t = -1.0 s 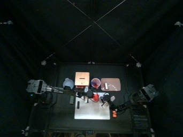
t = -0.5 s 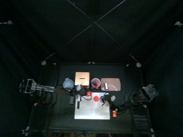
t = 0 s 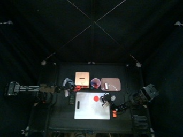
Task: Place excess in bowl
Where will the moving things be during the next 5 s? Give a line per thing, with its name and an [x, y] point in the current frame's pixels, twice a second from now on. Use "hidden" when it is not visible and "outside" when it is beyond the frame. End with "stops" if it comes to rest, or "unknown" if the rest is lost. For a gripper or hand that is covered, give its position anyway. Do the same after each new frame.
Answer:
red excess dough scrap: [77, 88] [73, 90] [70, 91] stops
robot's left gripper: [76, 89] [69, 85] [67, 85] [66, 84] [68, 84] [68, 88] [68, 93] [70, 93] [69, 95] stops

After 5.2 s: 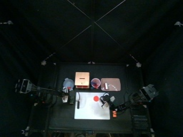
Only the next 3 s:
red excess dough scrap: [69, 92] [70, 92] [70, 92] [70, 92] [71, 89] [71, 86] [72, 87]
robot's left gripper: [69, 96] [70, 94] [70, 95] [70, 95] [70, 92] [69, 86] [69, 85]

